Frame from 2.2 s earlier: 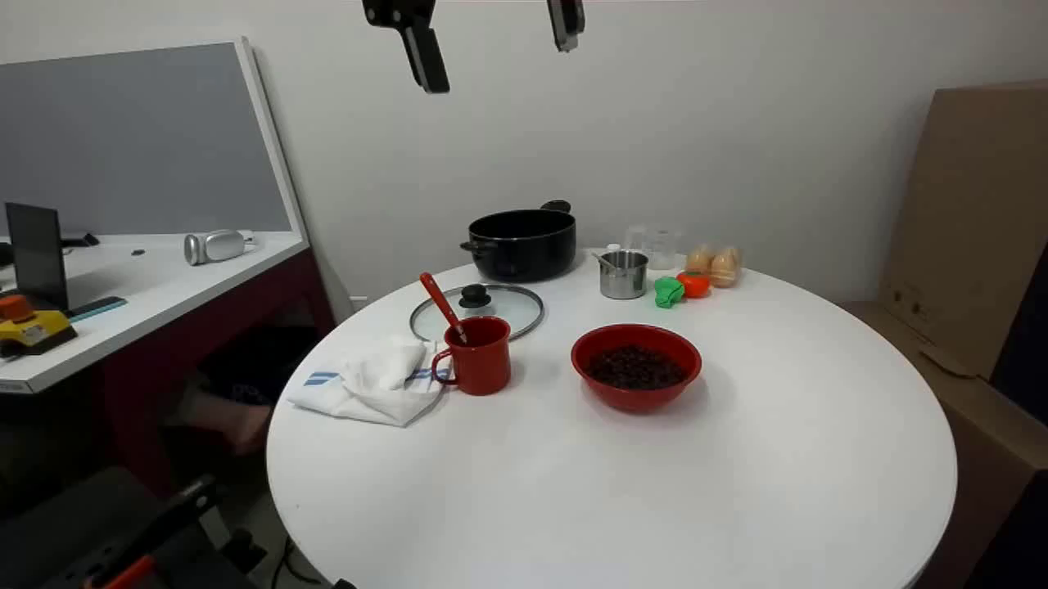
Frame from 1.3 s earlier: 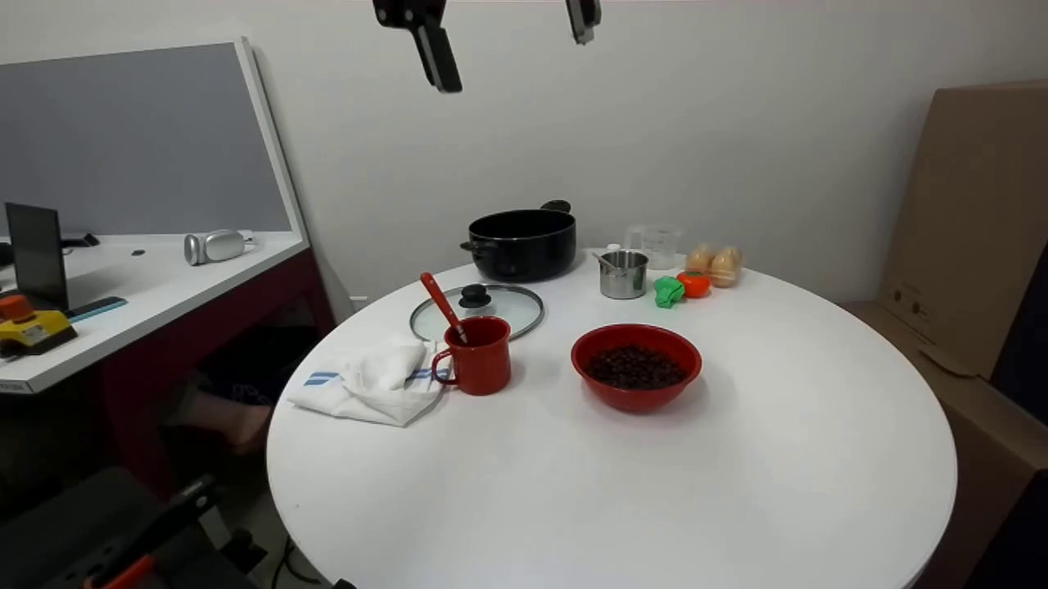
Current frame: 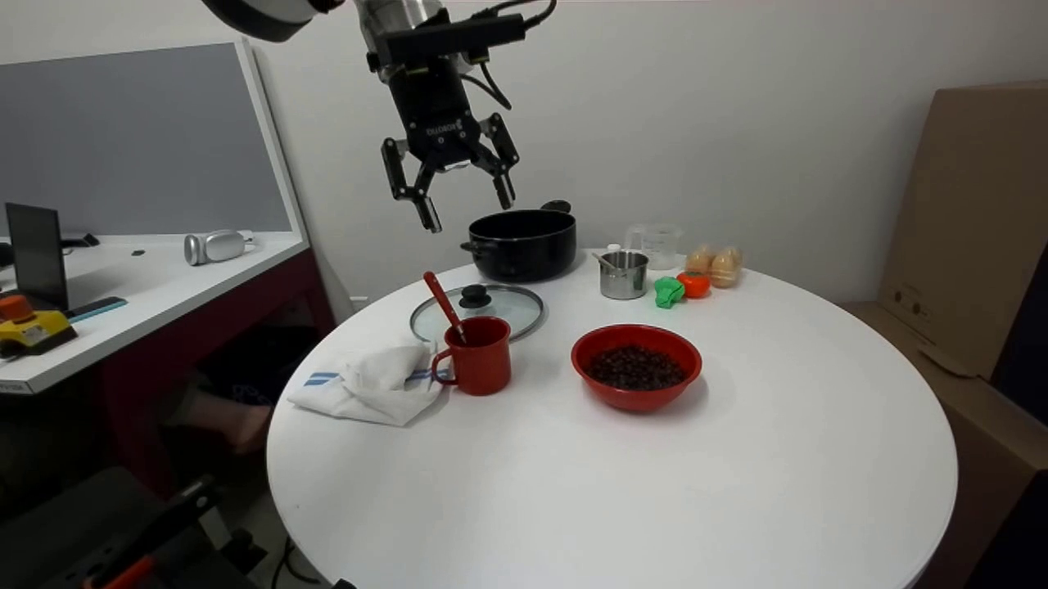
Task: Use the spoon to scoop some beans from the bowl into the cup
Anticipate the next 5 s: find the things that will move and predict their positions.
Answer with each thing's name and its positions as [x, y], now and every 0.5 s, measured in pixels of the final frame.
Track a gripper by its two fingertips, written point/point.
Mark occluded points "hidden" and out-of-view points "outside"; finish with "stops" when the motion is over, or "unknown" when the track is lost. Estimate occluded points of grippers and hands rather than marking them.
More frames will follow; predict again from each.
red-handled metal spoon: [457, 327] [457, 327] [457, 327] [457, 327] [457, 327] [457, 327] [456, 317] [454, 304] [504, 264] [564, 224] [581, 276]
gripper: [508, 209]/[443, 233] [482, 231]/[433, 253] [456, 260]/[420, 280] [460, 276]/[429, 295] [455, 281]/[426, 299] [447, 291]/[428, 303] [440, 294]/[433, 298] [434, 277]/[425, 280] [463, 211]/[453, 215] [547, 183]/[538, 186] [566, 235]/[557, 238]

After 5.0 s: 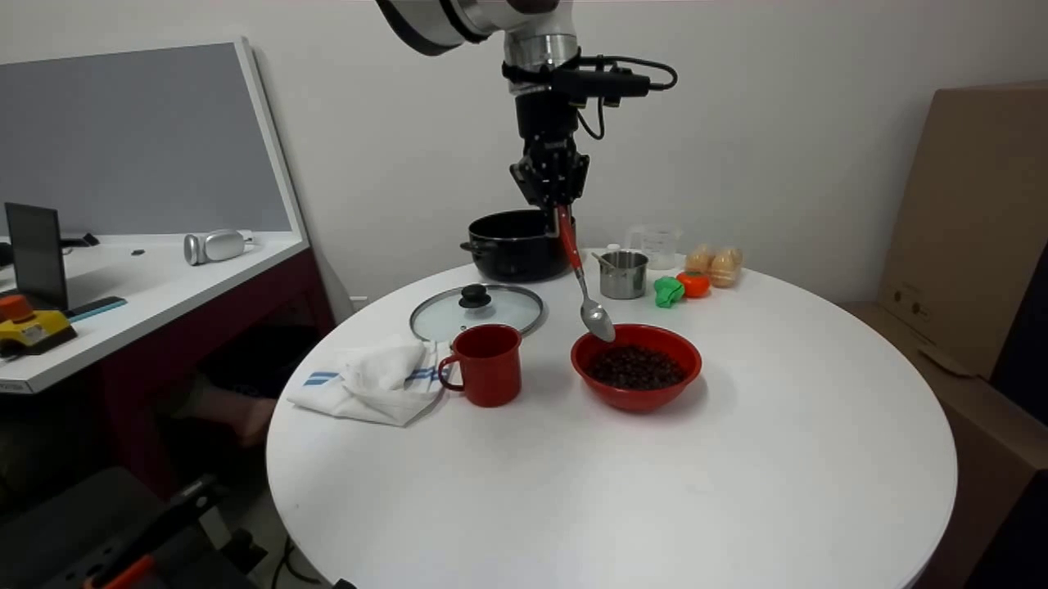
red-handled metal spoon: [581, 276] [591, 311] [603, 326] [615, 331] [624, 337] [631, 341] [628, 323] [627, 301] [595, 273] [562, 247] [514, 251]
small portion of dark beans: [640, 376] [640, 376] [640, 379] [640, 382] [653, 387] [667, 390] [664, 371] [664, 345] [634, 310] [603, 277] [557, 279]
gripper: [566, 235]/[557, 238] [582, 277]/[574, 279] [586, 302]/[576, 304] [599, 303]/[589, 305] [617, 308]/[606, 312] [616, 314]/[605, 318] [608, 303]/[597, 306] [609, 275]/[598, 278] [582, 250]/[572, 253] [535, 228]/[525, 232] [482, 231]/[472, 234]

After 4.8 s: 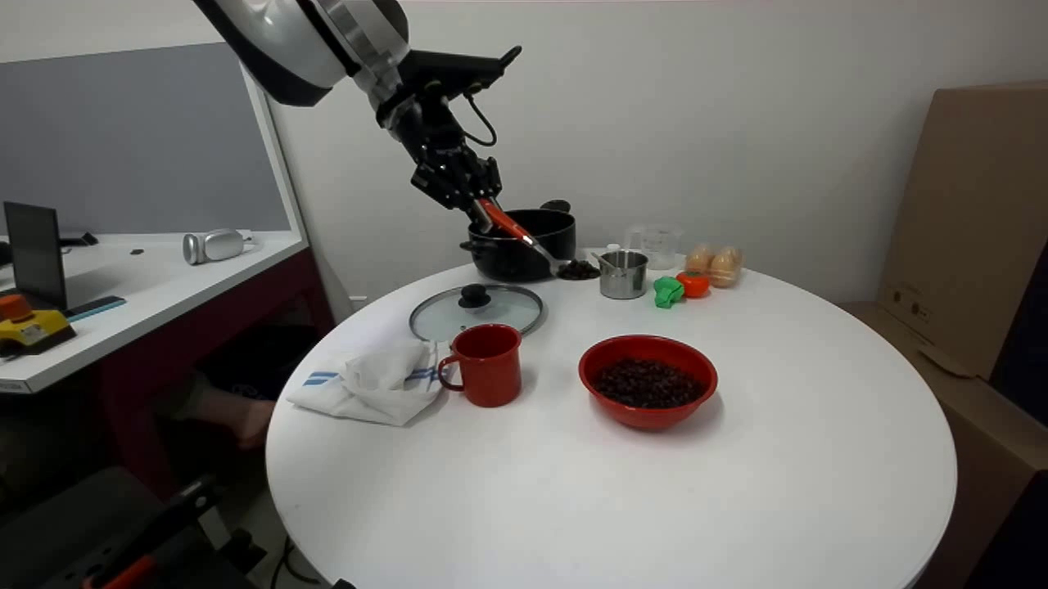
red-handled metal spoon: [534, 242] [484, 264] [449, 272] [431, 267] [424, 264] [422, 269] [424, 280] stops
small portion of dark beans: [576, 270] [528, 292] [496, 299] [478, 292] [469, 288] [466, 295] [467, 310] [475, 318] [470, 323] [473, 329] [476, 334]
gripper: [504, 225]/[494, 229] [450, 244]/[440, 247] [412, 253]/[403, 257] [392, 250]/[384, 253] [384, 247]/[378, 250] [382, 250]/[376, 253] [385, 258]/[378, 260] [396, 261]/[389, 263] [388, 262]/[381, 264] [384, 261]/[377, 262] [395, 253]/[389, 254]

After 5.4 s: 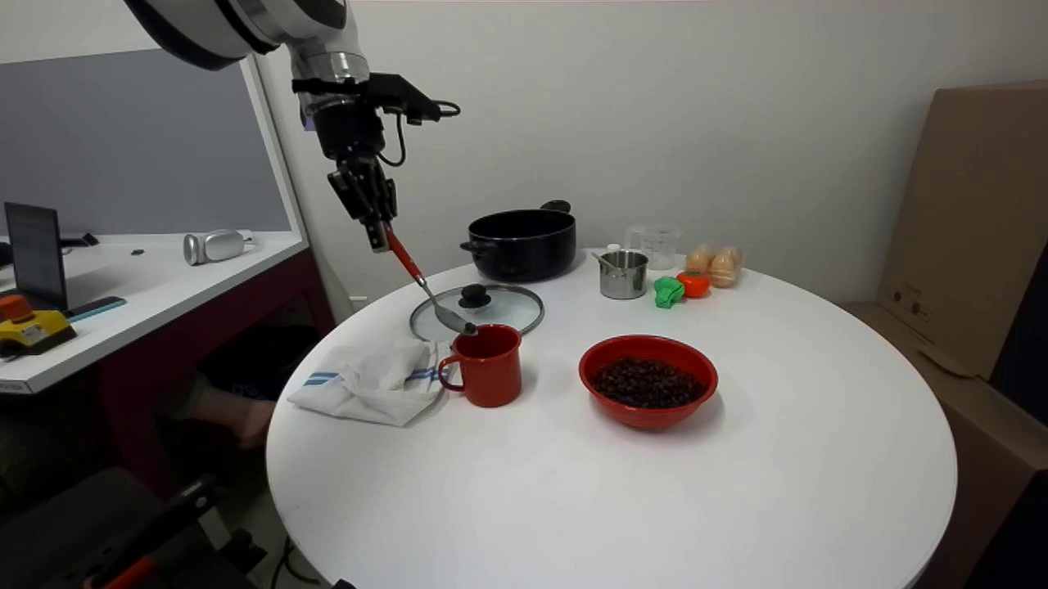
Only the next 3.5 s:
red-handled metal spoon: [426, 286] [415, 289] [439, 277] [503, 265] [554, 291] [595, 319] [605, 351] [612, 368]
gripper: [392, 251]/[386, 252] [381, 251]/[375, 251] [398, 238]/[392, 238] [484, 215]/[477, 217] [561, 241]/[554, 244] [567, 279]/[561, 282] [583, 314]/[576, 317] [599, 323]/[578, 331]

